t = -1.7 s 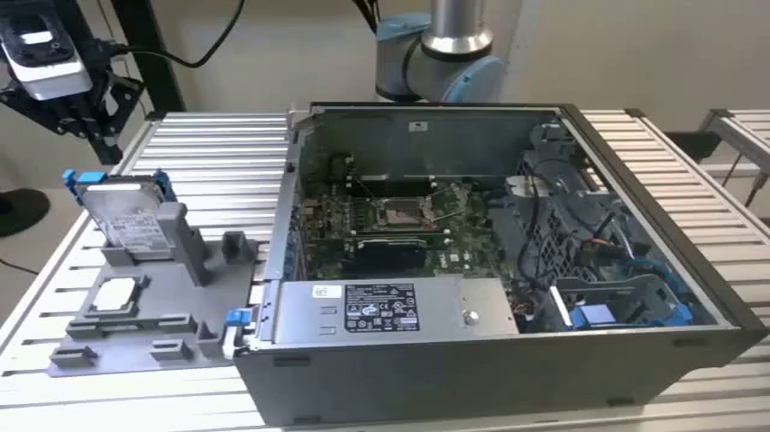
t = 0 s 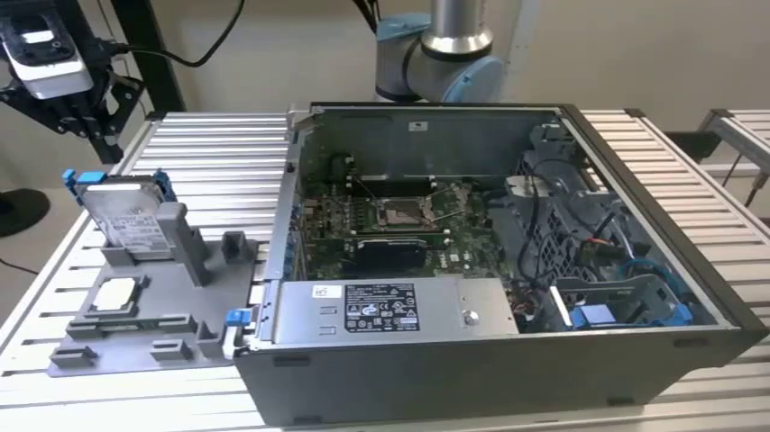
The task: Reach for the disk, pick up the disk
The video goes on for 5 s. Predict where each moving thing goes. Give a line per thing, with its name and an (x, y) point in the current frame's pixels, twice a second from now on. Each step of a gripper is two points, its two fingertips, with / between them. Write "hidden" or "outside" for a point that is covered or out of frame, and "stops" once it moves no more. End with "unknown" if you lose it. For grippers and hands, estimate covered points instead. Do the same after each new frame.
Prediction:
black two-finger gripper: (109, 162)/(114, 161) (98, 159)/(103, 158) (87, 156)/(92, 155) (83, 155)/(88, 154) stops

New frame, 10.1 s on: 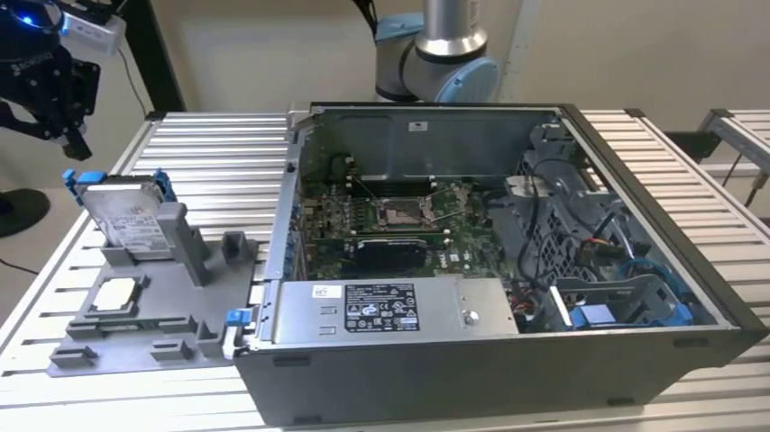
black two-finger gripper: (79, 160)/(83, 156) (79, 160)/(82, 157) (78, 161)/(81, 157) (77, 161)/(81, 157) (77, 162)/(80, 158) (76, 162)/(80, 158) (73, 165)/(82, 155) (69, 169)/(86, 151) (65, 172)/(89, 146) (66, 176)/(92, 147) (69, 181)/(95, 152)

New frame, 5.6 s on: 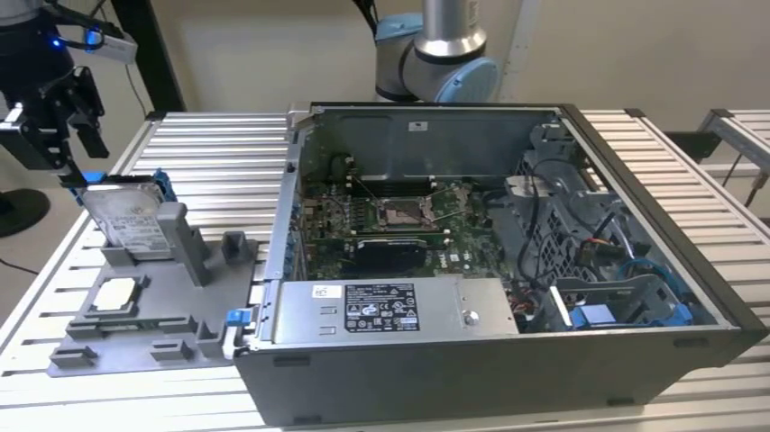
black two-finger gripper: (73, 187)/(99, 157) (78, 192)/(102, 163) (82, 198)/(106, 168) (87, 203)/(110, 174) (91, 208)/(114, 179) (95, 213)/(117, 184) (99, 218)/(121, 189) (102, 222)/(124, 194) (105, 227)/(126, 199) stops

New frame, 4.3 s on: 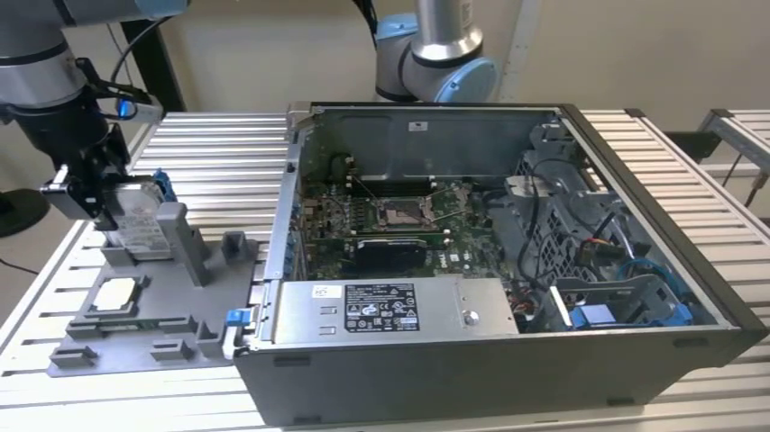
hard disk in blue caddy: (134, 216) (134, 216) (134, 216) (134, 216) (135, 214) (132, 209) (129, 202) (123, 189) (117, 177) (109, 160) (101, 142)
black two-finger gripper: (107, 229)/(128, 202) (108, 228)/(126, 204) (109, 228)/(125, 206) (111, 227)/(124, 208) (113, 225)/(123, 210) (110, 220)/(120, 205) (105, 212)/(115, 197) (96, 199)/(107, 184) (88, 185)/(99, 171) (77, 169)/(90, 154) (66, 150)/(79, 136)

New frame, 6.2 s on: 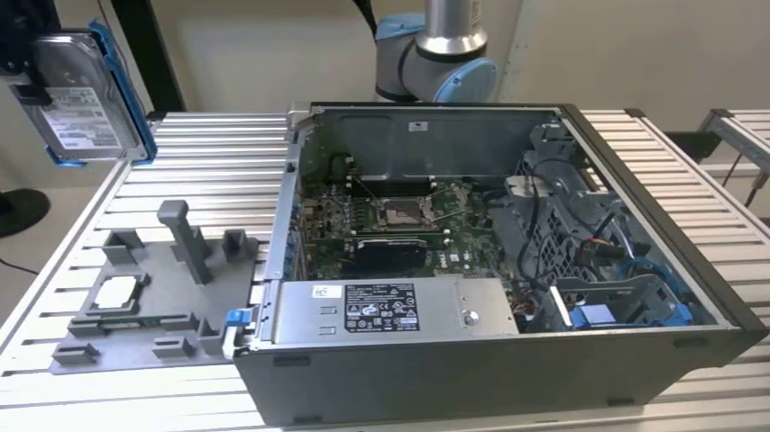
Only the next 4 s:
hard disk in blue caddy: (81, 97) (74, 86) (64, 67) (55, 52) (53, 42) (58, 38) (70, 36) (91, 36) (105, 36)
black two-finger gripper: (38, 104)/(53, 91) (30, 91)/(45, 79) (17, 71)/(32, 59) (6, 54)/(23, 43) (2, 42)/(19, 32) (8, 38)/(24, 27) (21, 35)/(37, 24) (44, 35)/(60, 24) (62, 35)/(76, 24)

